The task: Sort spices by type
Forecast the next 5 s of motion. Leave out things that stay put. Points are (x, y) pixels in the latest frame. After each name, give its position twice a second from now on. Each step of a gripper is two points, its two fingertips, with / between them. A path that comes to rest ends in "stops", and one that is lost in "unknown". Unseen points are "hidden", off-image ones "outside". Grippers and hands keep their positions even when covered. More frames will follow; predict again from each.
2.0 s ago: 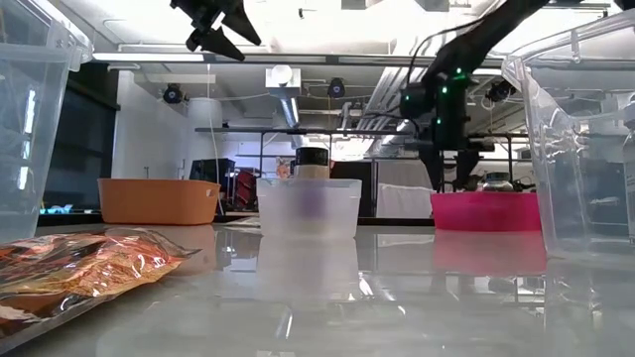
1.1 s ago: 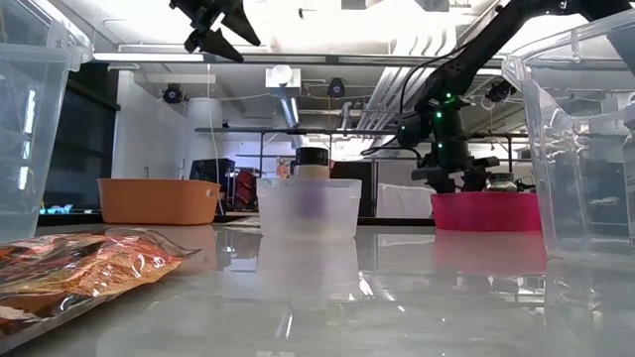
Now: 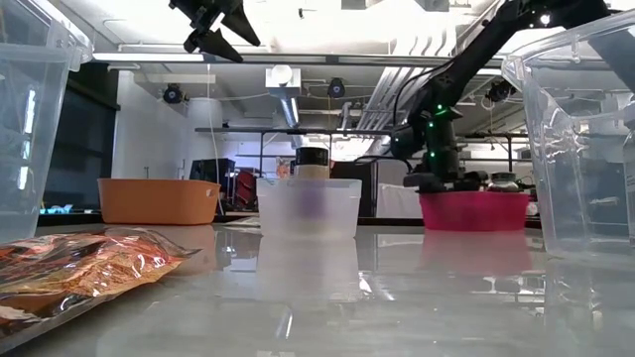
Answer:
glass spice jar with metal lid: hidden hidden (455, 176) (452, 163) (458, 173) (462, 193) (460, 198) stops
robot's left gripper: (244, 61)/(259, 46) (244, 61)/(259, 46) (243, 62)/(258, 47) (242, 63)/(257, 48) (265, 62)/(281, 46) (267, 68)/(283, 52) stops
robot's right gripper: (445, 225)/(465, 222) (450, 222)/(464, 219) (442, 194)/(456, 192) (430, 158)/(444, 160) (445, 156)/(462, 158) (439, 168)/(456, 170) (442, 181)/(460, 182) (440, 196)/(463, 199) (430, 197)/(458, 202) (435, 156)/(463, 160) (435, 107)/(448, 114)

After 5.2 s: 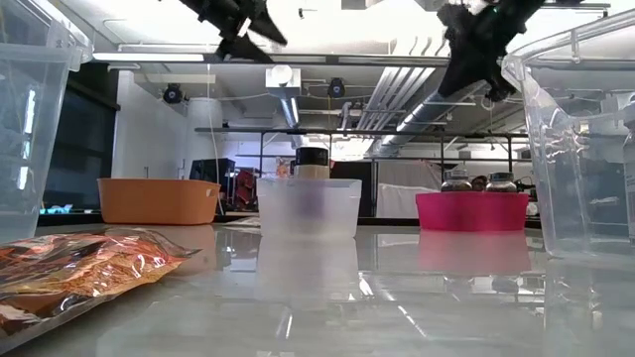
large clear plastic bin: (585, 139) (585, 139) (585, 139) (581, 138) (576, 137) (573, 139) (573, 139) (583, 139) (606, 126) (611, 123) (611, 123)
robot's left gripper: (273, 62)/(286, 46) (293, 73)/(300, 50) (298, 66)/(302, 40) (302, 61)/(305, 33) (302, 61)/(305, 33) (302, 61)/(305, 33) (300, 59)/(300, 26) (301, 54)/(300, 19) (301, 56)/(298, 24) (288, 29)/(286, 1) (287, 33)/(285, 2)
robot's right gripper: (439, 96)/(440, 98) (526, 100)/(526, 100) (547, 131)/(547, 131) (615, 146)/(615, 146) outside (547, 49)/(547, 49) (503, 88)/(503, 88) (599, 73)/(599, 73) outside outside outside

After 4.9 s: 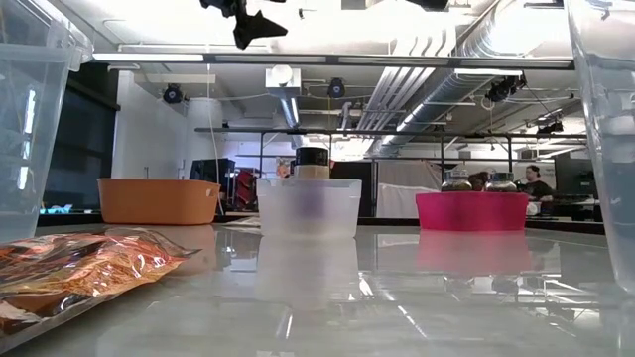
robot's left gripper: (287, 32)/(286, 1) (286, 33)/(285, 2) (286, 19)/outside outside outside outside (252, 74)/outside (235, 164)/(178, 105) (207, 208)/(135, 173) (195, 226)/(102, 211) (167, 263)/(70, 255)
robot's right gripper: outside outside (539, 19)/(539, 19) (404, 22)/(404, 22) outside outside outside outside stops

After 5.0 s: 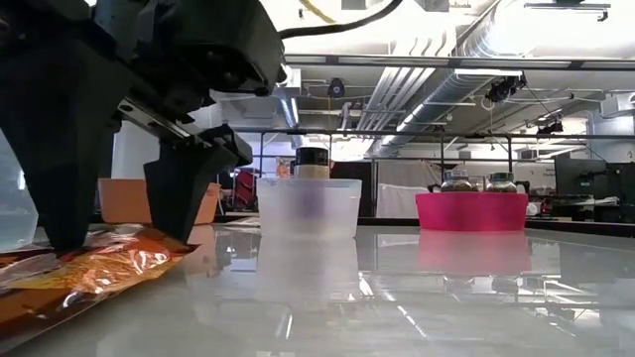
shiny orange spice packet: (75, 276) (89, 248) (252, 78) (183, 119) (183, 159) (179, 166) hidden hidden hidden hidden hidden
robot's left gripper: (167, 263)/(70, 255) (138, 236)/(134, 235) (248, 87)/(248, 87) (166, 115)/(166, 115) (165, 157)/(165, 157) (158, 157)/(158, 157) (156, 168)/(159, 168) (147, 172)/(158, 174) (214, 126)/(229, 117) (261, 163)/(274, 160) (260, 179)/(270, 179)
robot's right gripper: outside outside outside outside (441, 7)/(441, 7) (440, 22)/(440, 22) (441, 24)/(441, 24) (446, 23)/(446, 23) (446, 23)/(446, 23) (430, 16)/(430, 16) (428, 14)/(428, 14)

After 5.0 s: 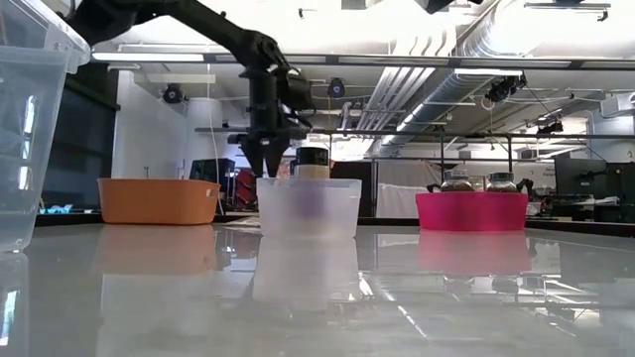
robot's left gripper: (260, 179)/(270, 179) (288, 159)/(299, 159) (275, 171)/(285, 172) (257, 184)/(266, 184) (265, 177)/(269, 179) (275, 184)/(281, 188) (292, 190)/(294, 195) (267, 213)/(271, 216) (265, 214)/(269, 218) (260, 229)/(263, 232) (280, 197)/(280, 197)
robot's right gripper: (428, 14)/(428, 14) (427, 14)/(427, 14) (427, 14)/(427, 14) (418, 12)/(418, 12) (410, 30)/(410, 31) stops

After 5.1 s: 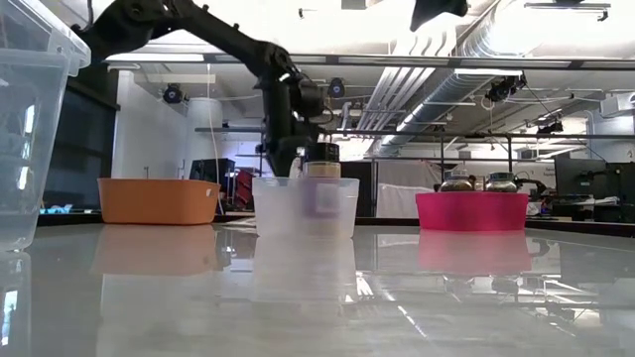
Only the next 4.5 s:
shiny orange spice packet: (254, 223) (254, 223) (254, 223) (254, 223) (254, 223) (254, 222) (254, 220) (246, 210) (208, 172) (177, 141)
robot's left gripper: (283, 187)/(283, 187) (273, 183)/(274, 183) (271, 186)/(280, 188) (272, 206)/(283, 207) (255, 210)/(267, 212) (255, 218)/(268, 221) (252, 232)/(256, 234) (272, 203)/(272, 203) (245, 125)/(245, 125) (167, 149)/(167, 149)

